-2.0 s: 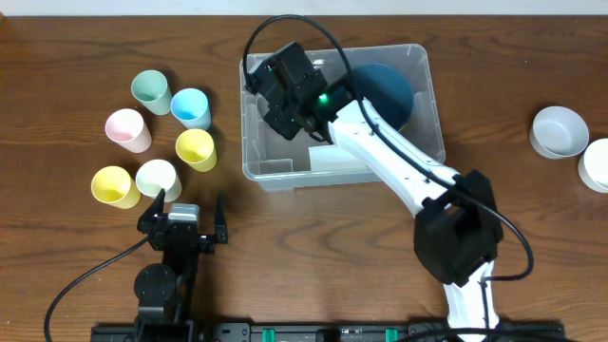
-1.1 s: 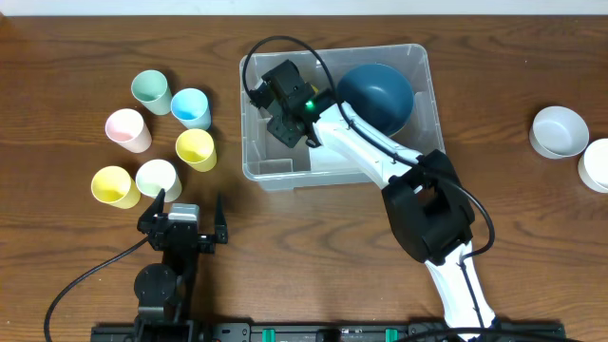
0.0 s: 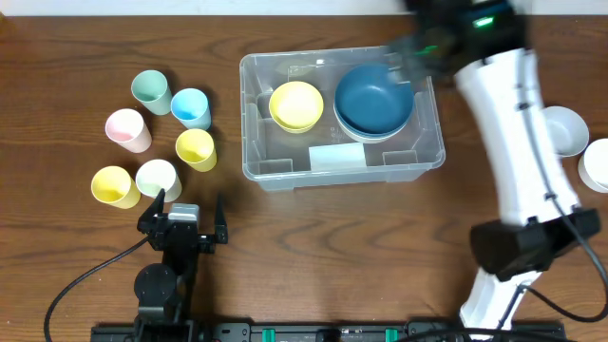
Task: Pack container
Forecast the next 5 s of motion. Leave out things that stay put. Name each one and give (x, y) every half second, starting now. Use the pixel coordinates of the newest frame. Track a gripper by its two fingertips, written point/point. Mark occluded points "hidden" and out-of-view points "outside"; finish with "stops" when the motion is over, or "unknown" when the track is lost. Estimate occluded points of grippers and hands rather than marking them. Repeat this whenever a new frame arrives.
small grey bowl: (559, 132) (559, 132) (559, 132) (559, 132) (556, 136) (546, 144) (498, 110) (365, 40) (295, 85) (294, 90) (295, 97)
robot's right gripper: (408, 65)/(459, 55) (535, 91)/(578, 112) (528, 119)/(559, 137) (519, 123)/(545, 135) (517, 133)/(536, 141) (527, 140)/(527, 140) (489, 79)/(489, 79) (329, 58)/(329, 58) (272, 111)/(272, 111) (272, 105)/(272, 105) (270, 113)/(289, 96)

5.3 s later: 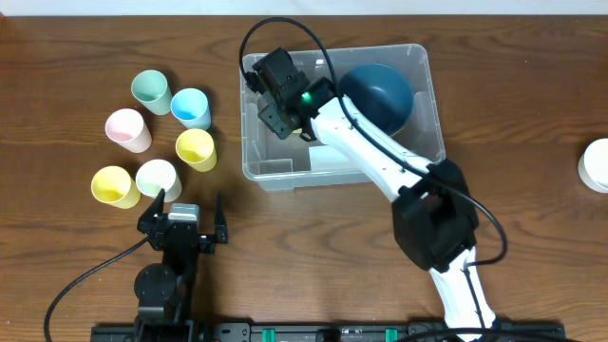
small white bowl: (602, 165) (602, 165) hidden hidden hidden (602, 165) (602, 165) (604, 172) (588, 178) (552, 116) (516, 54)
robot's right gripper: (273, 118)/(292, 101) (391, 73)/(435, 62) (510, 101)/(555, 113) (513, 127)/(552, 142) (570, 128)/outside (588, 138)/outside (577, 153)/(606, 171) (586, 167)/(593, 173) (568, 160)/(568, 160) (488, 127)/(488, 127) (501, 41)/(501, 41)

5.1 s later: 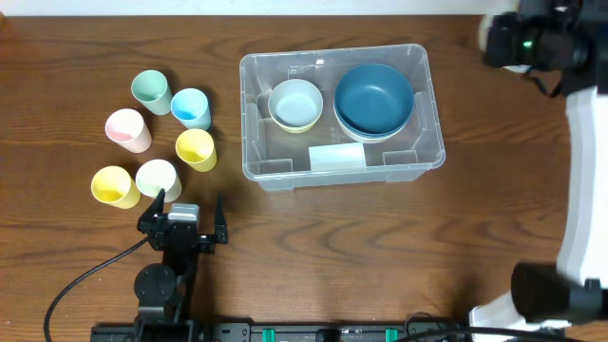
small white bowl: (509, 42) (353, 46) (301, 76) (296, 92) (295, 98) stops
robot's left gripper: (166, 190)/(218, 193) (166, 190)/(218, 193) (166, 190)/(218, 193) (166, 190)/(218, 193) (166, 190)/(218, 193) (166, 190)/(218, 193) (166, 190)/(218, 193) (166, 190)/(218, 193) (166, 190)/(218, 193) (172, 196)/(220, 195) (177, 216)/(227, 218)
robot's right gripper: (479, 31)/(479, 31) (319, 67)/(319, 67) (282, 96)/(282, 96) (281, 110)/(281, 110) (270, 117)/(286, 105) (307, 80)/(334, 64) (488, 63)/(544, 79) (549, 106)/(593, 139) (566, 144)/(596, 186) stops

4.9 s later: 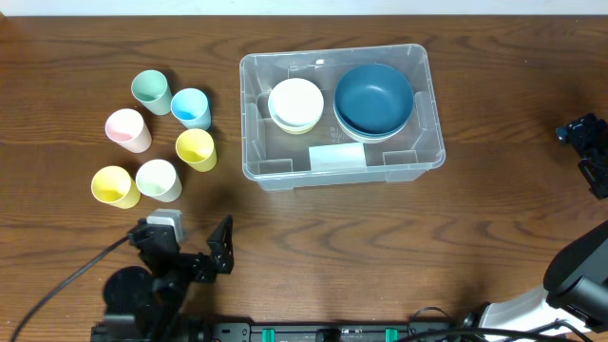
yellow cup: (197, 150) (197, 150) (197, 150) (197, 150) (197, 150) (197, 148) (213, 144) (265, 127) (306, 109) (309, 95) (317, 110)
robot's left gripper: (181, 214)/(229, 216) (162, 173)/(218, 167) (167, 152)/(217, 143) (164, 146)/(201, 137) (161, 148)/(187, 140) (178, 152)/(184, 150) (183, 153)/(184, 153) (192, 125)/(193, 125) (290, 115)/(291, 115) (286, 90)/(287, 90) (294, 109)/(295, 109)

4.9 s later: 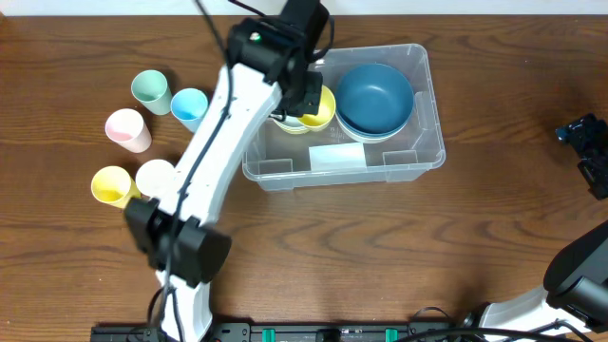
yellow cup: (315, 107) (325, 119) (332, 127) (333, 137) (332, 144) stops
robot's left gripper: (293, 106)/(294, 106) (299, 113)/(300, 113) (311, 126)/(312, 126) (313, 136)/(314, 136) (312, 144)/(314, 144) (304, 143)/(320, 143) (273, 107)/(297, 105) (169, 91)/(192, 80) (163, 112)/(182, 101) (168, 118)/(185, 105) (173, 132)/(187, 120)

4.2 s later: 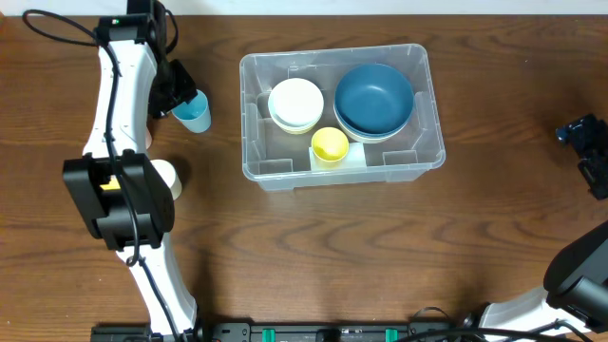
light blue cup: (192, 110) (193, 112) (194, 114) (207, 118) (238, 116) (280, 115) (304, 120) (319, 127) (330, 132) (331, 138) (329, 144)
robot's left gripper: (167, 115)/(186, 103) (167, 122)/(183, 108) (178, 126)/(182, 122) (188, 127)/(188, 127) (199, 119)/(200, 118) (267, 117)/(268, 117) (272, 116)/(273, 116) (295, 124)/(296, 124) (307, 128)/(308, 128) (310, 138)/(311, 139) (294, 133)/(318, 136)

